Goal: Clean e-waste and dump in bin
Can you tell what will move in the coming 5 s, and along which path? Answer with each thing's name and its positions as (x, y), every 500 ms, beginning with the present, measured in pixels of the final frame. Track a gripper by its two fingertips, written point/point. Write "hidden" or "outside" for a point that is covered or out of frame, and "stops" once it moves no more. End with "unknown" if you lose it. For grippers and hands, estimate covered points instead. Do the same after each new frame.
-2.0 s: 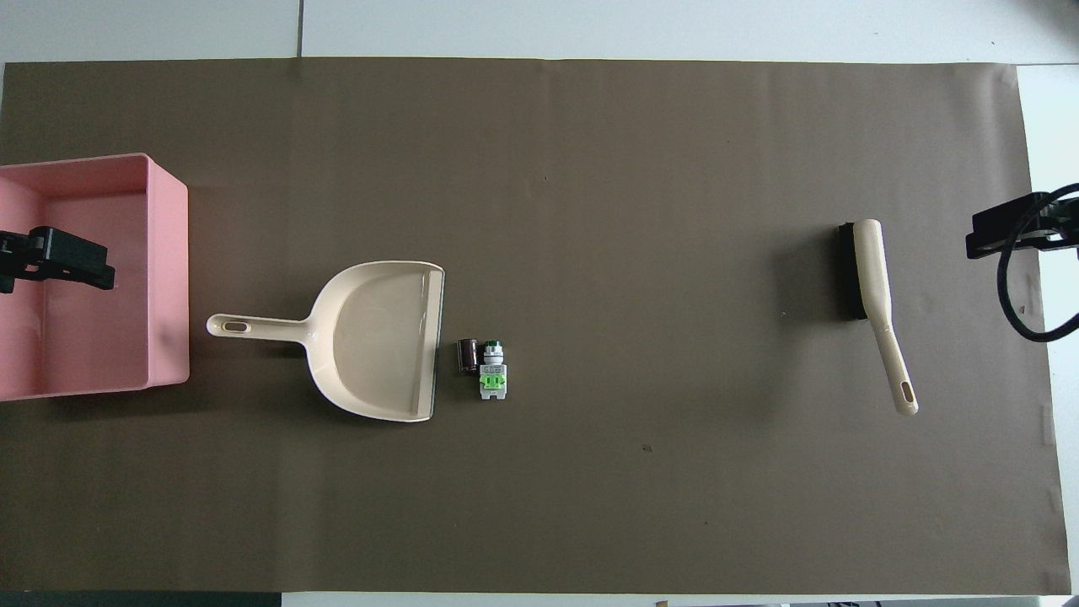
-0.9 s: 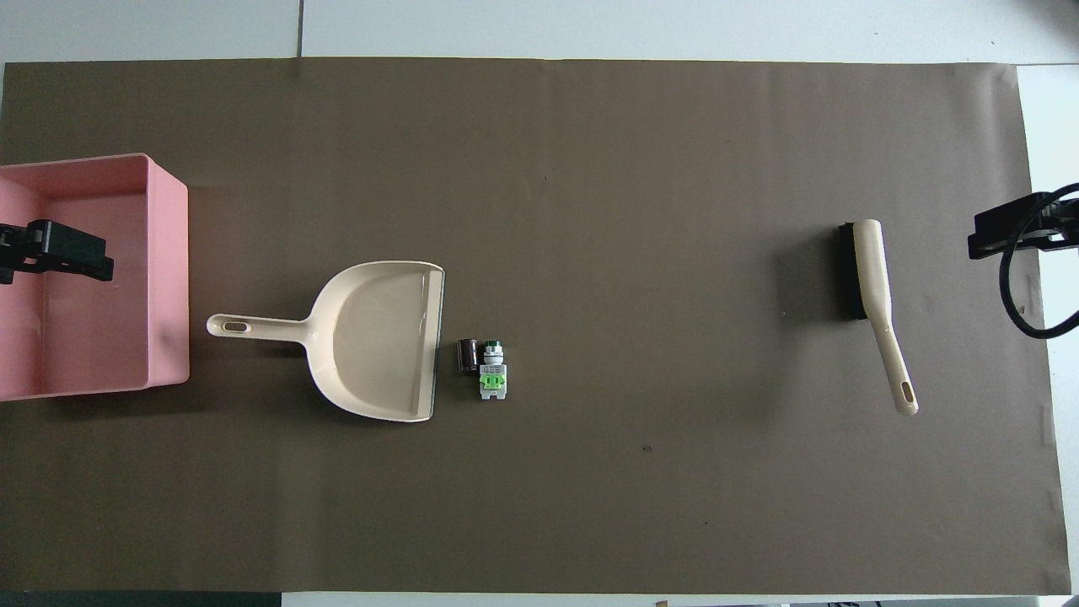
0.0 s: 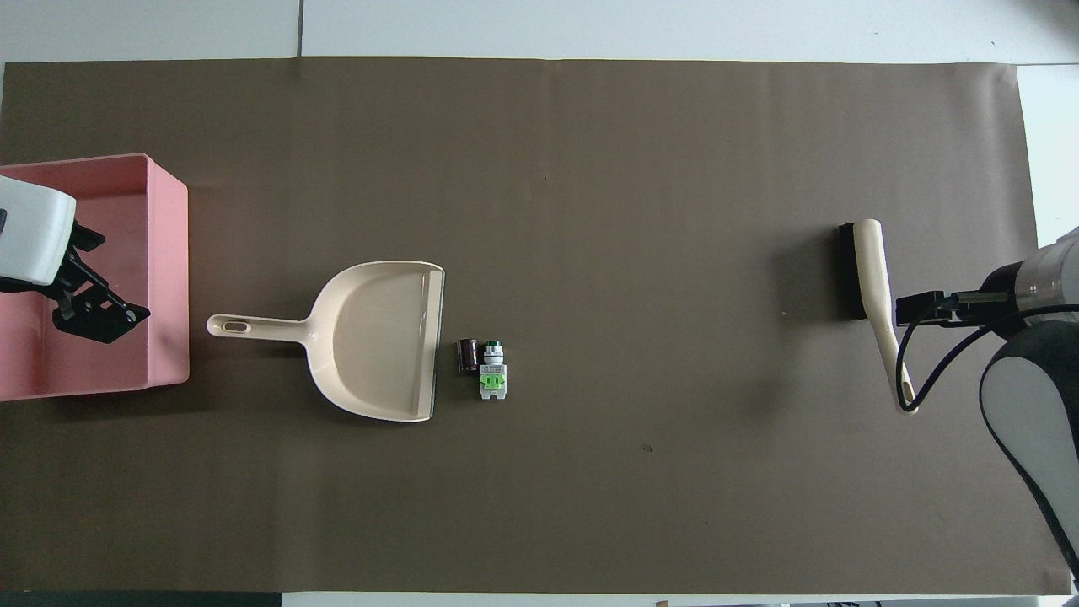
beige dustpan: (354, 339) (354, 339) (354, 339) (354, 339) (354, 339) (356, 337) (338, 331) (331, 337) (348, 354) (354, 357) (356, 359)
beige hand brush with black bristles: (875, 305) (875, 305) (875, 305) (875, 305) (875, 305) (875, 305) (849, 308) (762, 331) (628, 391) (580, 420) (529, 420)
robot's left gripper: (131, 312)/(89, 243) (185, 327)/(180, 254) (245, 345)/(247, 281) (269, 357)/(270, 299) (271, 359)/(272, 306) (277, 343)/(277, 322) (240, 340)/(240, 318) (245, 338)/(246, 316) (267, 354)/(269, 332) (274, 361)/(276, 339) (276, 365)/(278, 343)
robot's right gripper: (982, 316)/(904, 315) (943, 332)/(876, 333) (925, 338)/(862, 343) (923, 344)/(864, 349) (908, 345)/(864, 347) (893, 345)/(875, 346) (887, 344)/(870, 345) (770, 370)/(751, 369) (631, 436)/(612, 434) (587, 466)/(570, 465) (542, 460)/(525, 460)

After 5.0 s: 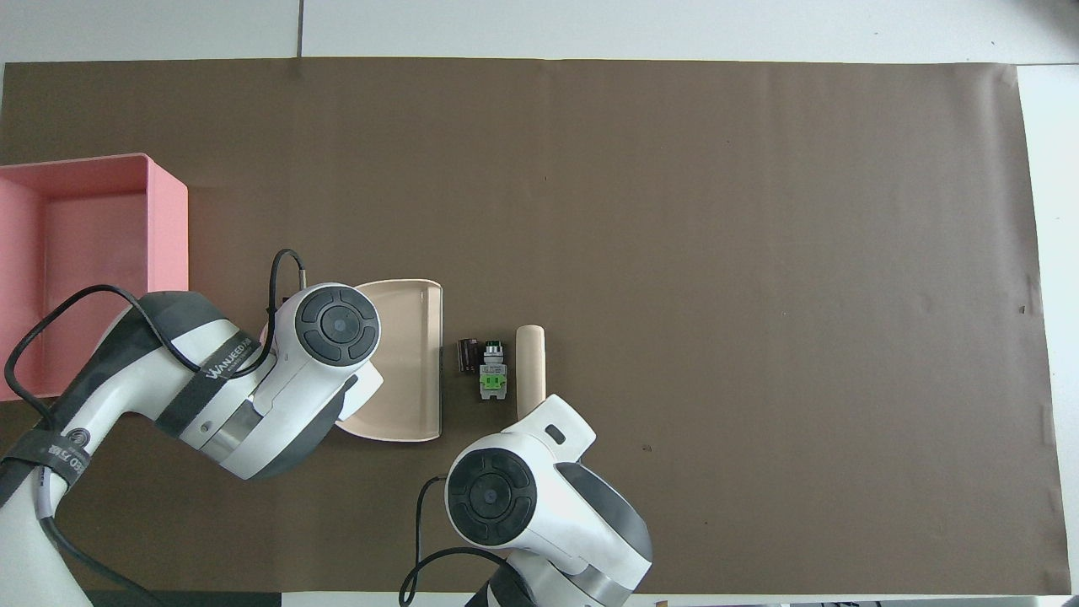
beige dustpan: (356, 359) (356, 359) (357, 360) (353, 356) (338, 345) (250, 306) (107, 281) (17, 278) (2, 282) (1, 291) (0, 295)
beige hand brush with black bristles: (529, 420) (489, 417) (417, 418) (396, 421) (455, 406) (659, 332) (831, 298) (880, 297) (876, 303) (871, 310) (869, 315)
dark cylindrical capacitor: (467, 356) (455, 356) hidden (359, 339) (346, 330) (254, 289) (104, 263) hidden (54, 285) hidden hidden
grey and green push-button switch: (492, 373) (469, 376) (398, 384) (373, 384) (354, 376) (271, 341) (134, 319) hidden hidden (0, 342) (87, 327)
robot's left gripper: (276, 365)/(278, 343) (278, 366)/(278, 345) (278, 367)/(279, 346) (277, 358)/(277, 337) (265, 354)/(267, 333) (165, 316)/(165, 292) (1, 295)/(0, 270) outside outside outside outside
robot's right gripper: (543, 461)/(526, 461) (500, 460)/(483, 461) (412, 461)/(395, 461) (402, 462)/(385, 463) (451, 456)/(431, 457) (663, 388)/(641, 386) (884, 338)/(863, 337) (901, 339)/(883, 338) (892, 346)/(875, 346) (892, 351)/(875, 351) (887, 356)/(870, 357)

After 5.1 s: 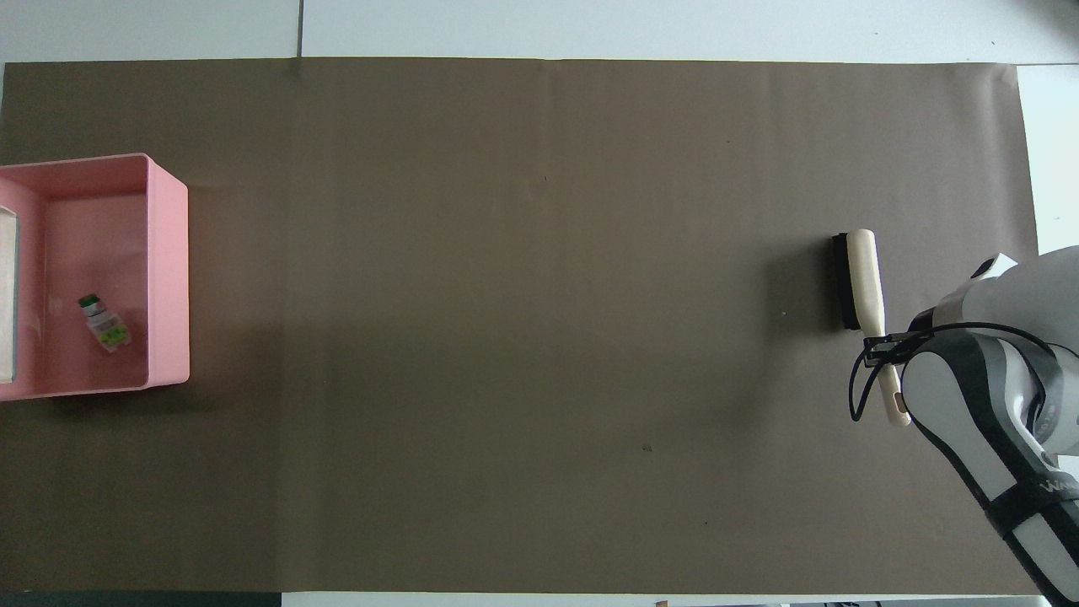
beige dustpan: (0, 295) (0, 297) (36, 277) (240, 312) (311, 338) (330, 342) stops
grey and green push-button switch: (105, 324) (125, 317) hidden hidden hidden hidden hidden hidden hidden (126, 317) (126, 317)
robot's left gripper: outside outside outside (143, 306)/(147, 282) (225, 333)/(228, 312) (251, 334)/(254, 313) (249, 344)/(251, 298) (203, 359)/(170, 301) (193, 333)/(120, 319) (158, 263)/(75, 270) (95, 249)/(3, 261)
robot's right gripper: (886, 357)/(870, 358) (889, 358)/(868, 359) (918, 350)/(862, 354) (1005, 290)/(930, 293) (1075, 256)/(980, 246) outside/(1010, 255) outside/(1005, 260) outside/(1002, 260) outside/(994, 258) stops

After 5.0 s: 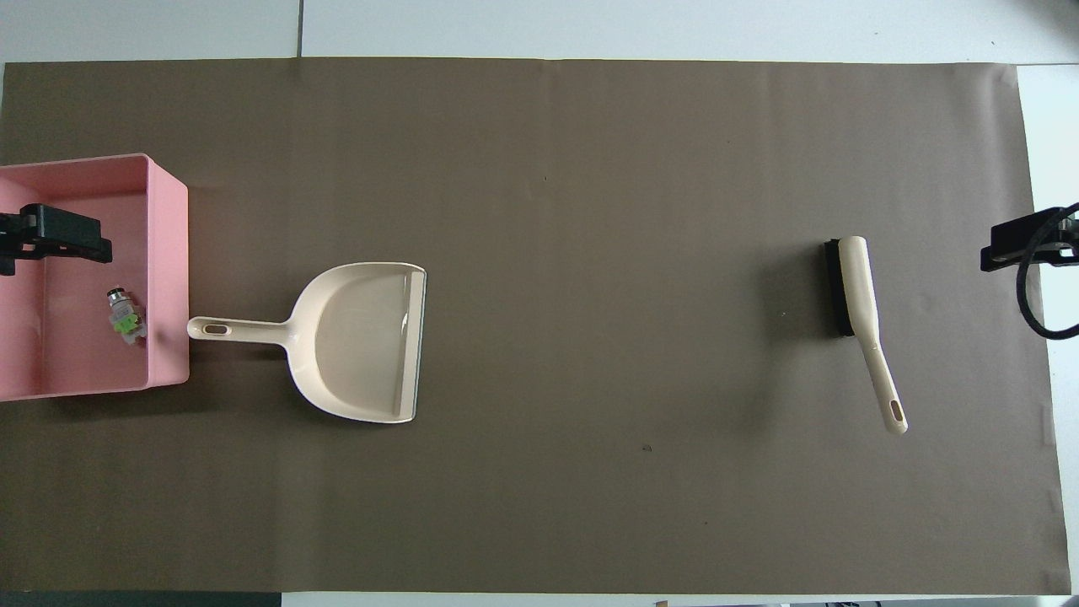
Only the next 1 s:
robot's left gripper: (95, 248)/(3, 261) (69, 268)/outside (68, 270)/outside

